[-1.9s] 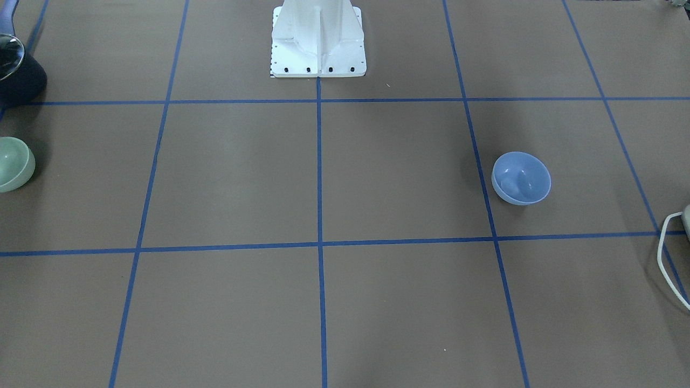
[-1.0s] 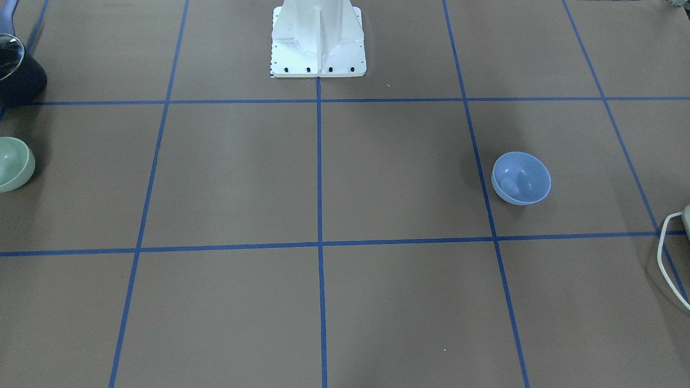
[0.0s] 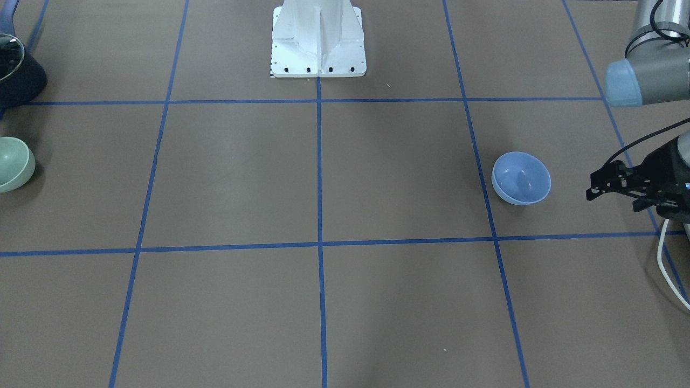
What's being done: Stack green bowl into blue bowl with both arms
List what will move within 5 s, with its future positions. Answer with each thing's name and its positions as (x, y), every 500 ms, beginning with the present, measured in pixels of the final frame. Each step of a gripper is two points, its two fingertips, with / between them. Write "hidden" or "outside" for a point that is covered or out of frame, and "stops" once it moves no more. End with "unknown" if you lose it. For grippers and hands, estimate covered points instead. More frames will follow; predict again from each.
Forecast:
blue bowl: (521, 179) (521, 179) (521, 179) (521, 179) (521, 179) (520, 179) (509, 174) (499, 170) (488, 165) (466, 167) (458, 169)
robot's left gripper: (633, 207)/(589, 196) (602, 225)/(563, 214) (578, 214)/(543, 205) (573, 199)/(539, 189) (560, 193)/(527, 184) (553, 192)/(525, 185) (541, 188)/(529, 185) (531, 184)/(530, 184) (510, 176)/(509, 175) (491, 176)/(489, 176) (484, 178)/(483, 177)

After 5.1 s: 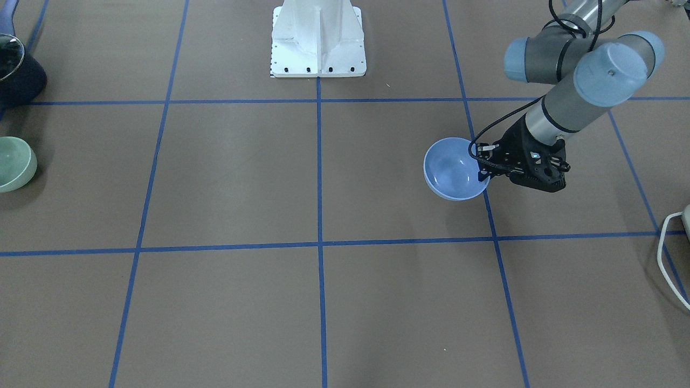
blue bowl: (456, 169) (413, 171) (369, 172) (335, 171) (319, 169) stops
green bowl: (6, 165) (19, 179) (31, 193) (43, 205) (60, 212) (82, 213) (104, 215) (155, 201) (222, 178) (289, 156) (316, 150)
robot's left gripper: (482, 178)/(481, 178) (444, 180)/(443, 180) (396, 180)/(394, 180) (361, 174)/(359, 174) (346, 171)/(345, 171) (344, 171)/(343, 171) (383, 169)/(350, 162) (503, 180)/(465, 168) (631, 174)/(592, 160) (681, 161)/(640, 147) outside/(649, 142)
robot's right gripper: outside outside (4, 195)/(2, 196) (17, 204)/(15, 204) (31, 211)/(29, 211) (34, 211)/(32, 211) (69, 213)/(67, 213) (180, 186)/(178, 186) (254, 158)/(252, 158) (287, 147)/(286, 147) (295, 150)/(293, 150)

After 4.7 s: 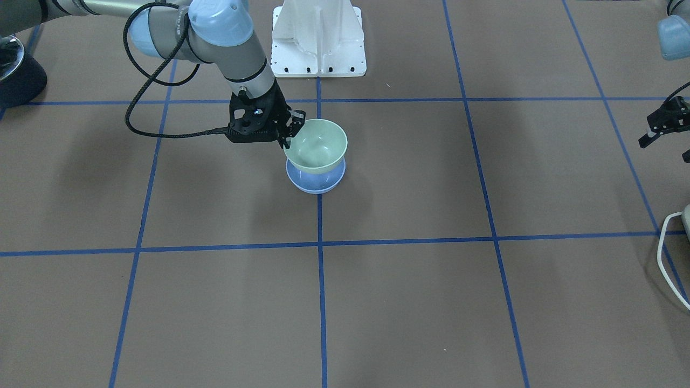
green bowl: (316, 147) (316, 152) (317, 158) (318, 161) stops
robot's left gripper: (687, 159)/(646, 145) outside/(650, 141) outside/(651, 141) outside/(651, 141) outside/(651, 141) outside/(651, 141) outside/(651, 141) outside/(650, 141) outside/(651, 141) outside/(665, 139) outside
robot's right gripper: (292, 147)/(290, 147) (295, 151)/(293, 151) (290, 158)/(289, 158) (291, 165)/(290, 165) (293, 166)/(292, 166) (291, 166)/(290, 166) (290, 165)/(289, 165) (303, 160)/(284, 161) (289, 174)/(249, 177) (154, 211)/(107, 219) outside

